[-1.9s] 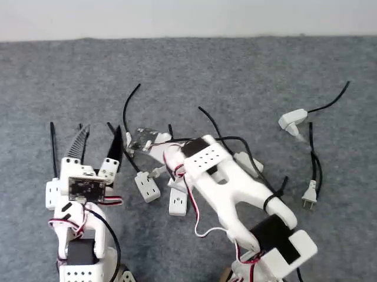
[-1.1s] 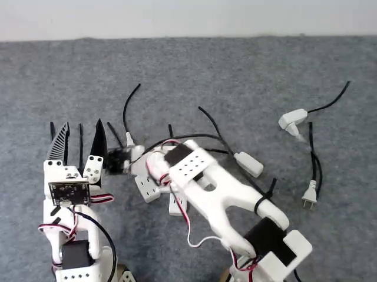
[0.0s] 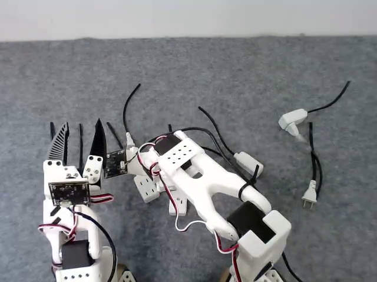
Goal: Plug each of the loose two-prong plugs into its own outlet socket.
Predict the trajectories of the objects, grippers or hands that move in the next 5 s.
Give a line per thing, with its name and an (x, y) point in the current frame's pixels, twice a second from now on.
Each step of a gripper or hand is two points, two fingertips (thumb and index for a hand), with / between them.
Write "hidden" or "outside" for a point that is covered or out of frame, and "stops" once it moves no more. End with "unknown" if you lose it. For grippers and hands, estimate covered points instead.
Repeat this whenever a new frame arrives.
left gripper: (67, 122)/(99, 118) (49, 122)/(82, 115) (49, 121)/(82, 115) (49, 121)/(82, 115) (49, 121)/(82, 115) (64, 118)/(97, 114) (48, 120)/(81, 112) (83, 123)/(113, 125) (97, 125)/(127, 131) (99, 126)/(129, 132) (103, 127)/(131, 132)
right gripper: (158, 182)/(157, 161) (157, 179)/(157, 160) (157, 179)/(156, 163) (157, 178)/(156, 170) (157, 178)/(156, 171) (160, 165)/(159, 157) (157, 157)/(157, 150) (148, 157)/(148, 150) (143, 155)/(143, 148) (136, 157)/(136, 149) (135, 155)/(135, 148)

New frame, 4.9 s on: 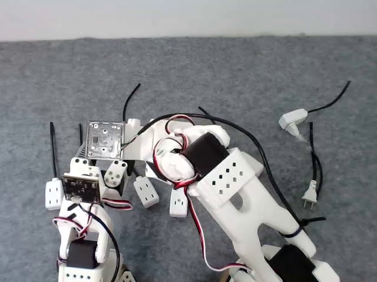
left gripper: (102, 127)/(130, 132) (106, 129)/(134, 135) (117, 132)/(143, 139) (115, 134)/(141, 140) (107, 129)/(136, 136) (62, 125)/(93, 122) (32, 124)/(64, 114) (25, 126)/(57, 115) stops
right gripper: (135, 156)/(135, 148) (135, 154)/(135, 146) (133, 156)/(133, 149) (131, 157)/(131, 150) (153, 153)/(153, 146) (158, 165)/(161, 159) (162, 179)/(166, 172) (164, 193)/(166, 186) (167, 197)/(166, 190) (176, 197)/(174, 190) (175, 198)/(173, 191)

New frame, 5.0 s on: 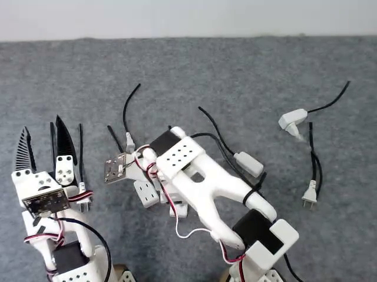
left gripper: (25, 126)/(57, 115) (26, 126)/(58, 115) (30, 125)/(62, 115) (32, 126)/(63, 116) (34, 125)/(65, 115) (35, 125)/(66, 115) (39, 125)/(70, 115) (54, 124)/(85, 118) (90, 132)/(122, 133) (105, 140)/(135, 144) (125, 149)/(152, 158)
right gripper: (175, 198)/(173, 191) (175, 203)/(173, 196) (176, 206)/(174, 198) (176, 208)/(174, 198) (174, 208)/(174, 195) (160, 193)/(161, 174) (135, 152)/(142, 128) (145, 123)/(160, 96) (207, 137)/(234, 105) (226, 185)/(250, 158) (239, 191)/(264, 169)

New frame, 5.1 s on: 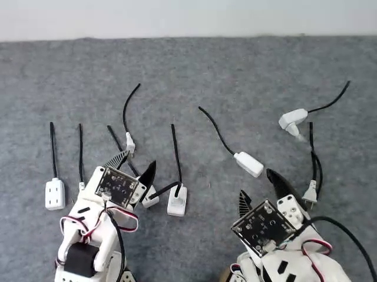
left gripper: (130, 150)/(156, 160) (131, 151)/(157, 161) (129, 151)/(156, 161) (125, 150)/(151, 159) (122, 149)/(149, 159) (121, 149)/(149, 158) (122, 148)/(149, 157) (124, 150)/(150, 159) (123, 154)/(148, 162) (123, 157)/(147, 165) (123, 157)/(147, 165)
right gripper: (242, 190)/(267, 169) (242, 190)/(267, 169) (243, 190)/(268, 169) (246, 189)/(271, 170) (246, 189)/(271, 170) (241, 188)/(266, 169) (231, 184)/(253, 167) (231, 194)/(250, 179) (231, 197)/(250, 182) (232, 199)/(250, 185) (232, 199)/(250, 186)

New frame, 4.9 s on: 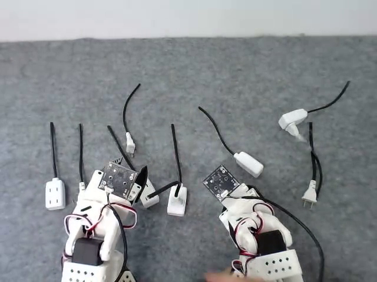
white two-prong plug with black cord: (176, 199) (177, 198) (178, 212) (163, 180) hidden hidden hidden hidden hidden hidden hidden
white outlet socket with black cord: (177, 198) (178, 199) (176, 220) (156, 187) hidden hidden hidden hidden hidden hidden hidden
white outlet socket with black cord: (246, 161) (246, 161) (246, 161) (246, 161) (246, 161) (246, 161) (246, 161) (246, 161) (244, 160) (222, 167) (212, 170)
white two-prong plug with black cord: (310, 188) (310, 188) (310, 188) (310, 188) (310, 188) (310, 188) (300, 189) (260, 170) (257, 159) (242, 170) (237, 160)
human hand: (207, 280)/(210, 274) (185, 216)/(188, 208) (185, 196)/(186, 185) (208, 194)/(178, 180) outside (363, 194)/(361, 160) (290, 201)/(291, 190) (252, 183)/(254, 171) (250, 171)/(250, 157) (234, 173)/(237, 168) (242, 169)/(236, 155)

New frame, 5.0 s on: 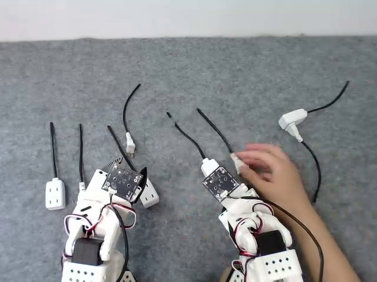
right gripper: (232, 199)/(250, 186) (232, 199)/(250, 186) (232, 199)/(250, 186) (219, 204)/(236, 188) (228, 180)/(249, 162) (224, 161)/(245, 145) (229, 158)/(249, 146) (234, 160)/(253, 150) (236, 161)/(255, 153) (237, 163)/(253, 156) (236, 165)/(248, 159)

